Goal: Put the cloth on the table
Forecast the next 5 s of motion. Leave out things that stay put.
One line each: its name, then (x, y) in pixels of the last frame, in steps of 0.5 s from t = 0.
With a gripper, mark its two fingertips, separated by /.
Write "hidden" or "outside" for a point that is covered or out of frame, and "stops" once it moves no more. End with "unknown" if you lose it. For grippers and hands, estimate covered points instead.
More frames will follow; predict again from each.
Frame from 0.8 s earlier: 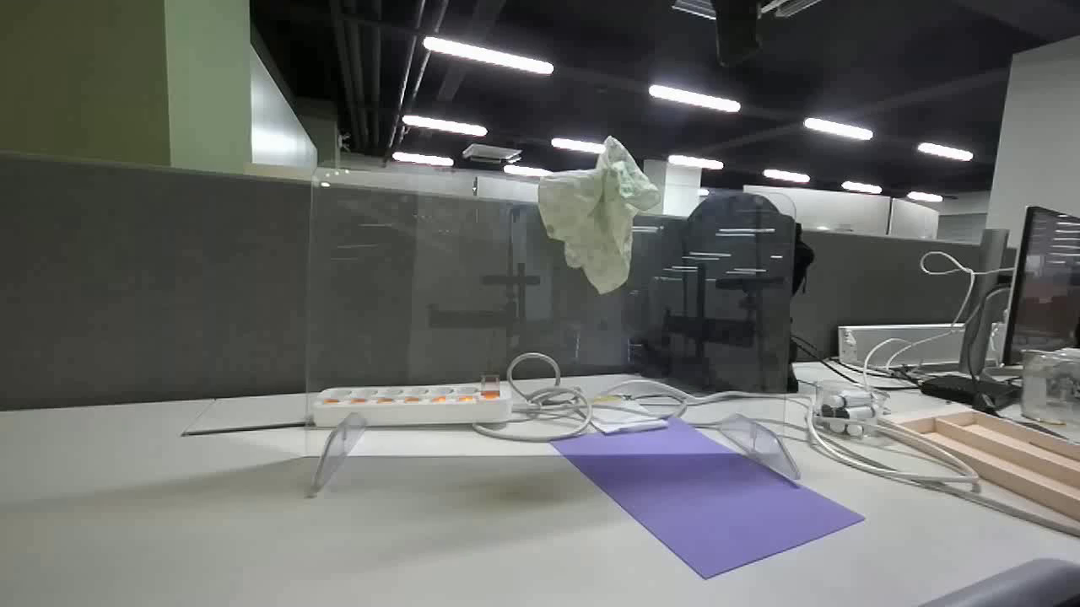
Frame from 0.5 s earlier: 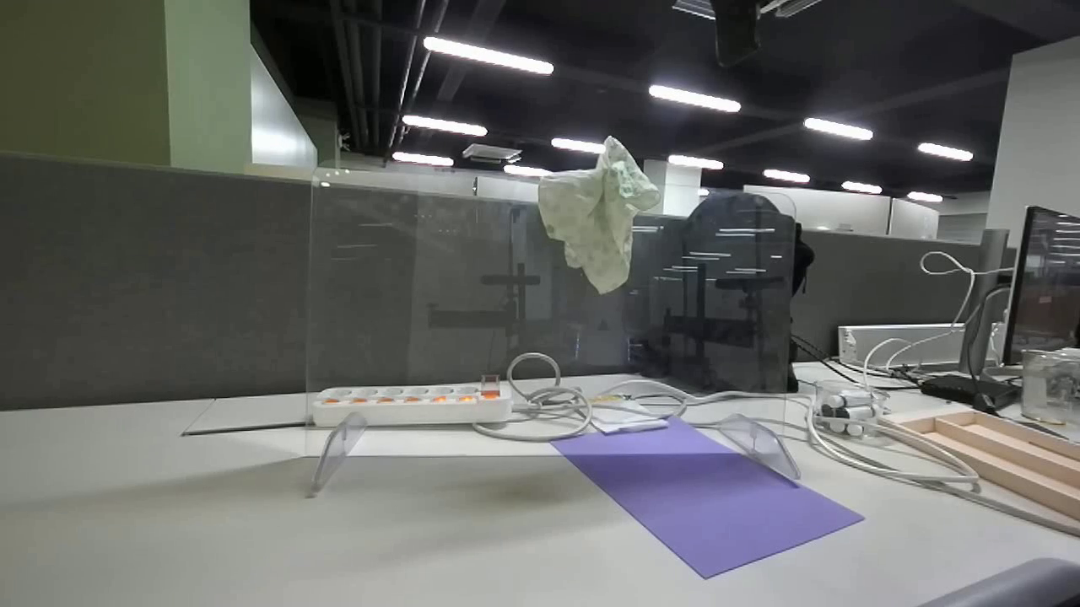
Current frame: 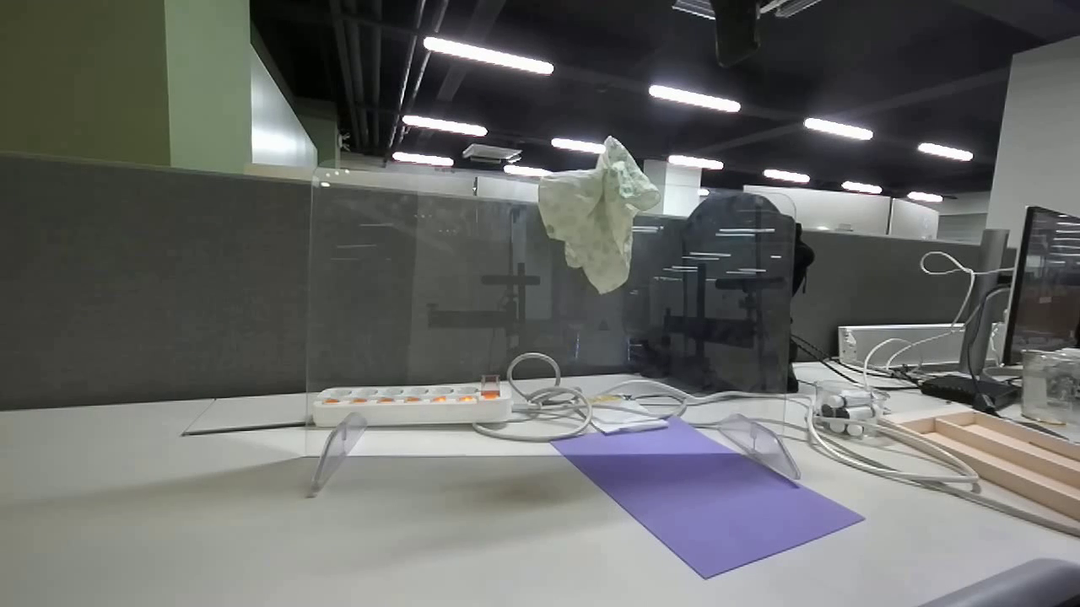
pale green patterned cloth: (597, 212) (597, 212) (597, 212) (597, 212) (597, 212) (597, 213) (597, 214) (597, 233) (597, 254) (597, 275) (631, 367)
black robot gripper: (633, 20)/(731, 64) (619, 54)/(716, 93) (617, 112)/(701, 132) (617, 142)/(688, 147) (611, 147)/(676, 150) (598, 160)/(654, 164) (577, 163)/(620, 168) (596, 160)/(629, 163) (621, 156)/(645, 157) (646, 152)/(660, 150) (662, 200)/(674, 197)

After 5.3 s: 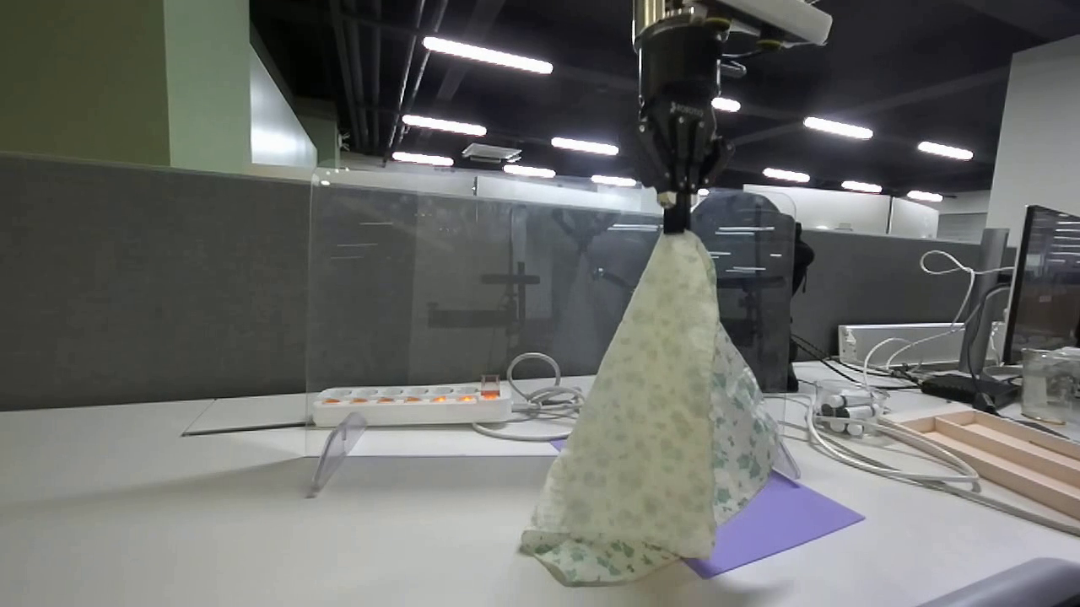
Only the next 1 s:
pale green patterned cloth: (655, 432) (626, 457) (623, 501)
black robot gripper: (672, 234)/(683, 231) (659, 299)/(671, 299) (664, 329)/(692, 337)

